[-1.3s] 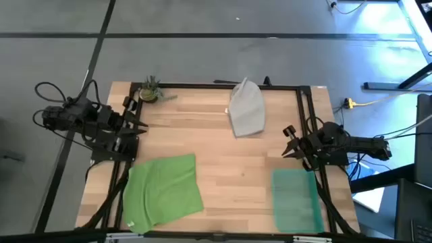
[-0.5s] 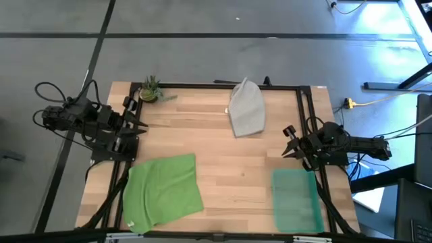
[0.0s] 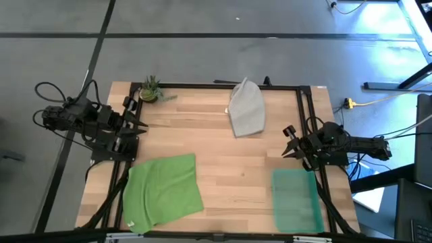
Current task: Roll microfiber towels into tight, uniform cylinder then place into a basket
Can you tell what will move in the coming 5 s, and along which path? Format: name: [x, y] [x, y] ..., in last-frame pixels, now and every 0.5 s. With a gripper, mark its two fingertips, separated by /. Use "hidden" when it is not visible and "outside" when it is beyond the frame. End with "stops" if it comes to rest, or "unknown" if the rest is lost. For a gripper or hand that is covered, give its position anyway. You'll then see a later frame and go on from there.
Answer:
robot's left gripper: [149, 127]/[148, 131] [149, 127]/[148, 131] [149, 127]/[148, 131] [149, 127]/[148, 131] [155, 116]/[154, 120] [174, 123]/[174, 127] [178, 124]/[178, 128] [178, 121]/[178, 125] [180, 118]/[180, 122] stops
robot's right gripper: [283, 157]/[282, 155] [283, 157]/[282, 155] [281, 151]/[280, 150] [277, 131]/[277, 131] [283, 121]/[283, 121] [273, 124]/[273, 124] [253, 134]/[253, 134] [241, 139]/[242, 135] [238, 142]/[239, 136] [235, 137]/[237, 132] [237, 135]/[238, 135]

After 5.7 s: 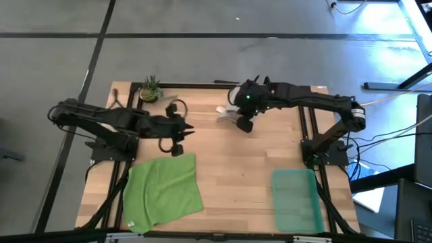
grey microfiber towel: [239, 107] [238, 107] [238, 107] [238, 107] [238, 107] [238, 107] [234, 109] [229, 118] [226, 129] [223, 139] [225, 140]
robot's left gripper: [194, 128]/[195, 132] [208, 122]/[209, 124] [217, 122]/[218, 125] [219, 116]/[220, 118] [215, 118]/[216, 120] [214, 121]/[214, 121] [202, 109]/[202, 109] [194, 133]/[194, 133] [190, 150]/[190, 150] [189, 158]/[189, 158] [188, 158]/[188, 158]
robot's right gripper: [238, 112]/[238, 112] [240, 110]/[240, 110] [242, 107]/[242, 107] [242, 108]/[242, 107] [242, 108]/[242, 107] [244, 106]/[244, 106] [265, 96]/[265, 96] [262, 128]/[262, 128] [263, 142]/[263, 142] [259, 152]/[259, 151] [251, 146]/[252, 141]

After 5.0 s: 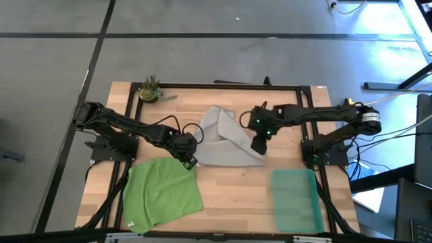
grey microfiber towel: [225, 140] [225, 140] [225, 140] [225, 139] [226, 136] [228, 133] stops
robot's right gripper: [251, 146]/[252, 141] [226, 142]/[225, 137] [222, 140]/[222, 135] [224, 132]/[225, 127] [231, 124]/[231, 123] [246, 112]/[246, 112] [255, 114]/[256, 113] [267, 137]/[270, 133] [263, 156]/[267, 153] [263, 160]/[267, 157] [265, 156]/[265, 155]

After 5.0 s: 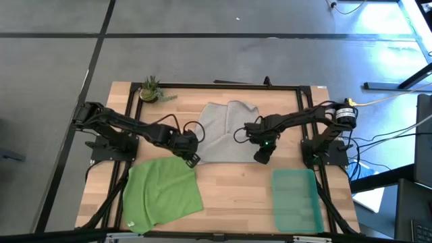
grey microfiber towel: [230, 134] [226, 129] [224, 114] [222, 98] [220, 104] [219, 108] [218, 112] [221, 123] [222, 132] [221, 135] [221, 137]
robot's left gripper: [192, 154]/[192, 154] [192, 137]/[192, 137] [183, 108]/[183, 108] [178, 86]/[178, 86] [179, 94]/[179, 94] [180, 103]/[180, 103] [179, 114]/[179, 114] [205, 141]/[205, 141] [209, 155]/[209, 155] [217, 165]/[217, 165] [217, 164]/[219, 166]
robot's right gripper: [265, 156]/[265, 155] [255, 135]/[255, 135] [260, 101]/[260, 101] [268, 78]/[268, 78] [267, 84]/[267, 84] [258, 82]/[258, 82] [230, 78]/[230, 78] [249, 100]/[249, 100] [263, 118]/[263, 118] [270, 127]/[270, 127] [268, 134]/[269, 131]

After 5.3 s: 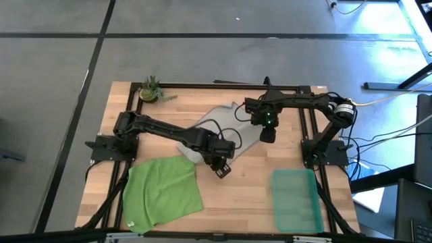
robot's left gripper: [216, 163]/[219, 166] [210, 125]/[213, 128] [201, 124]/[203, 126] [190, 137]/[191, 140] [200, 151]/[201, 154] [200, 138]/[201, 141] [191, 164]/[192, 167] [185, 165]/[186, 168] [187, 165]/[188, 168] [191, 167]/[192, 168] [193, 163]/[193, 163]
robot's right gripper: [270, 136]/[271, 131] [260, 138]/[261, 133] [261, 142]/[263, 138] [259, 133]/[263, 129] [257, 118]/[261, 114] [256, 119]/[257, 113] [257, 131]/[257, 126] [254, 139]/[254, 133] [253, 141]/[253, 135] [253, 141]/[253, 135] [254, 151]/[252, 144]

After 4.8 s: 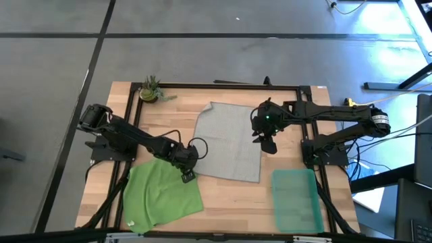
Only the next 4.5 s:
grey microfiber towel: [227, 142] [228, 142] [228, 142] [228, 142] [228, 140] [226, 136] [227, 130] [229, 124] [232, 121] [233, 120]
robot's left gripper: [192, 167]/[192, 167] [194, 158]/[194, 158] [193, 159]/[193, 159] [193, 160]/[193, 160] [192, 159]/[192, 159] [186, 154]/[186, 154] [186, 142]/[186, 142] [195, 122]/[195, 122] [201, 114]/[202, 114] [206, 109]/[208, 110]
robot's right gripper: [253, 143]/[253, 137] [255, 164]/[253, 158] [257, 179]/[254, 173] [255, 180]/[254, 175] [254, 175]/[254, 175] [249, 161]/[249, 161] [252, 142]/[252, 142] [259, 119]/[259, 119] [263, 107]/[263, 107] [260, 106]/[261, 103]

